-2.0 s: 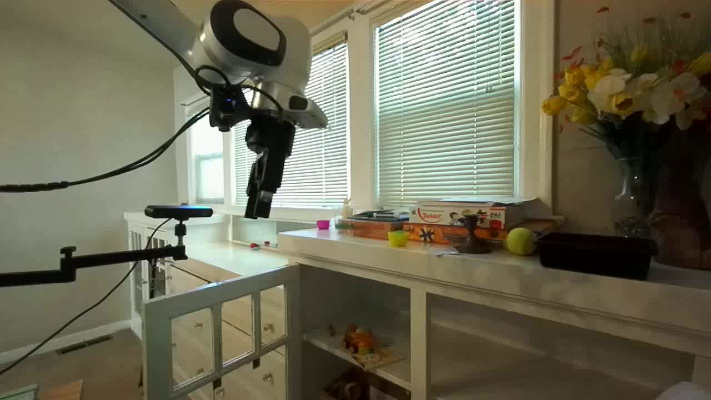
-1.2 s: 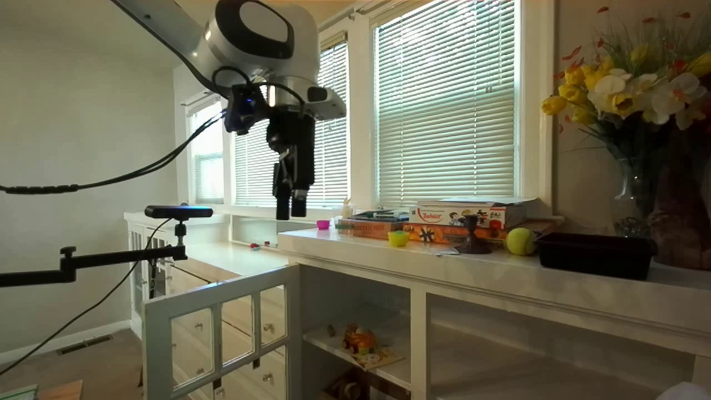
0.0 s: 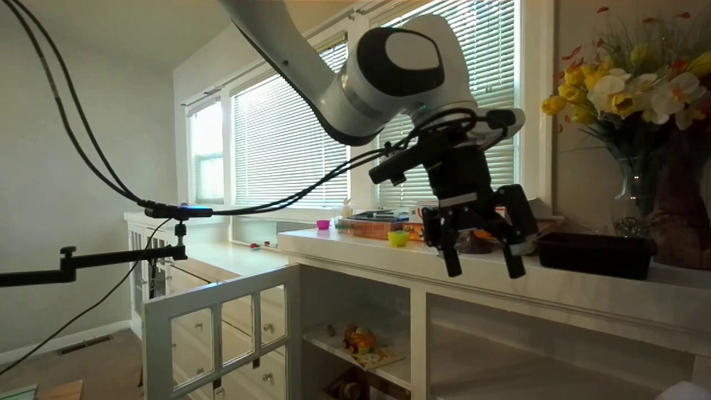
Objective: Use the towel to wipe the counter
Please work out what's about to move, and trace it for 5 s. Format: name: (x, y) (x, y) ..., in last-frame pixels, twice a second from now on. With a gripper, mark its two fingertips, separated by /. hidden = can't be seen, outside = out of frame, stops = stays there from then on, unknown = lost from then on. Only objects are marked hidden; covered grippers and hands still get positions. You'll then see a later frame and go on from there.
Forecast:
white towel with orange checkered stripe: (689, 393) (689, 393) (689, 393) (689, 393) (689, 393) (689, 393) (689, 393) (689, 393) hidden (684, 386) (644, 339)
gripper: (515, 274)/(457, 274) (537, 284)/(475, 284) (565, 284)/(505, 297) (555, 329)/(508, 340) (637, 377)/(562, 380) (702, 381)/(597, 384) outside outside outside outside (625, 277)/(614, 280)

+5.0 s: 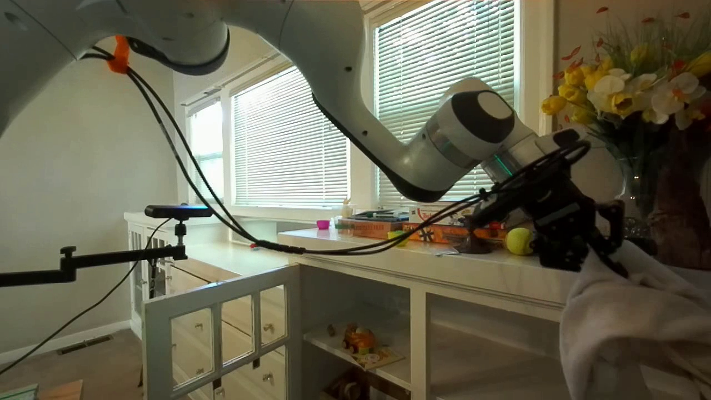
white towel with orange checkered stripe: (644, 339) (536, 296) (462, 294) (481, 318) (495, 335) (496, 333) (491, 325) (478, 312) (440, 281) (438, 285) (439, 287)
gripper: (625, 277)/(614, 280) (503, 224)/(496, 225) (447, 228)/(441, 228) (476, 261)/(469, 261) (495, 275)/(487, 274) (496, 271)/(489, 271) (491, 264)/(485, 264) (481, 258)/(475, 258) (444, 217)/(438, 217) (441, 233)/(436, 233) (451, 242)/(446, 241)

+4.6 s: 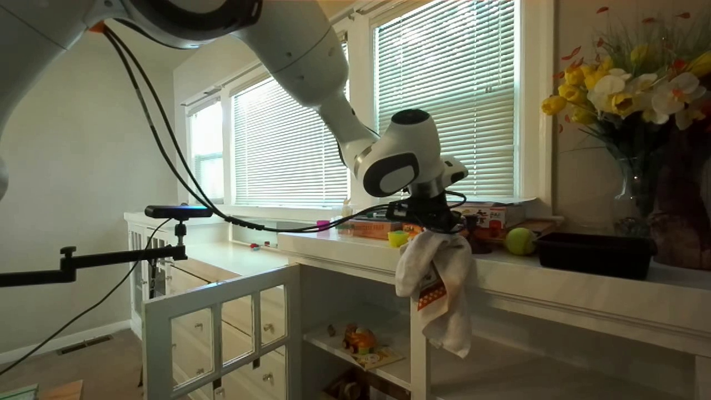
white towel with orange checkered stripe: (438, 286) (439, 287) (438, 287) (419, 276) (405, 265) (401, 261) (412, 265) (419, 266) (418, 266) (413, 264) (411, 263)
small lime green cup: (398, 238) (398, 238) (396, 238) (386, 237) (375, 236) stops
gripper: (440, 238)/(435, 237) (456, 243)/(451, 241) (450, 243)/(446, 241) (424, 240)/(420, 238) (408, 238)/(404, 236) (404, 237)/(401, 235) (420, 238)/(416, 236) (449, 241)/(444, 239) (442, 241)/(438, 239) (417, 239)/(413, 237) (420, 239)/(416, 237)

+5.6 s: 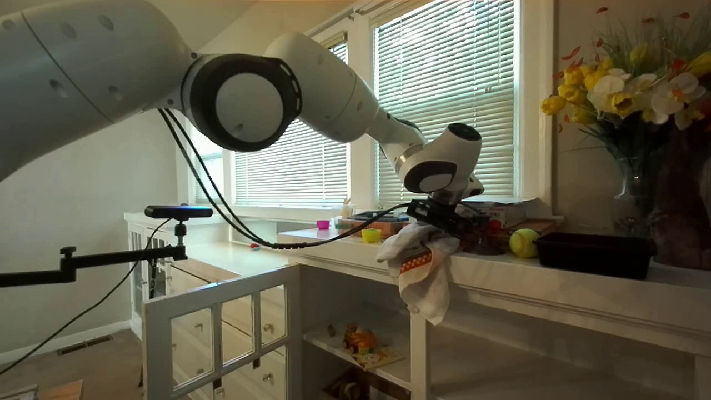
white towel with orange checkered stripe: (420, 267) (422, 258) (423, 251) (418, 262) (412, 264) (406, 261) (397, 272) (394, 277) (388, 274) (380, 263) (376, 245)
white Twister game box: (474, 214) (473, 206) (471, 199) (465, 206) (462, 206) (461, 200) (457, 203) stops
gripper: (433, 239)/(428, 238) (434, 227)/(429, 226) (436, 203)/(431, 203) (428, 223)/(423, 223) (421, 214)/(416, 214) (417, 206)/(413, 205) (410, 232)/(406, 230) (407, 240)/(403, 238) (390, 233)/(386, 231) (387, 212)/(383, 210) (386, 192)/(382, 190)

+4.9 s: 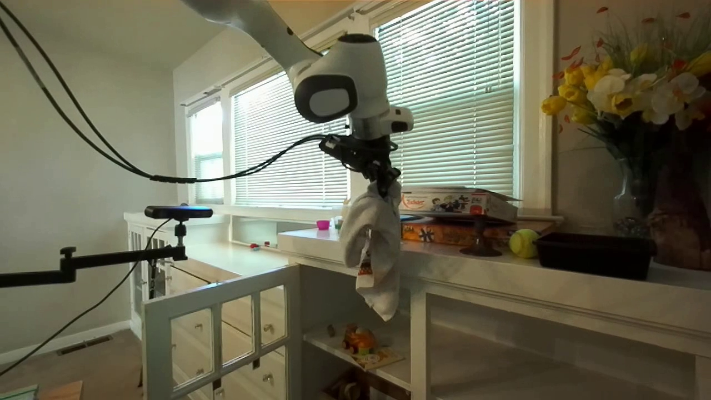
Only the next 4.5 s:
white towel with orange checkered stripe: (372, 248) (423, 228) (491, 198) (545, 184) (568, 204) (577, 219) (581, 223) stops
gripper: (383, 197)/(379, 195) (421, 164)/(417, 163) (487, 116)/(480, 118) (525, 104)/(519, 108) (560, 148)/(553, 152) (588, 193)/(572, 199) (540, 155)/(506, 165) (466, 127)/(433, 132) (420, 151)/(396, 150) (407, 170)/(386, 166)

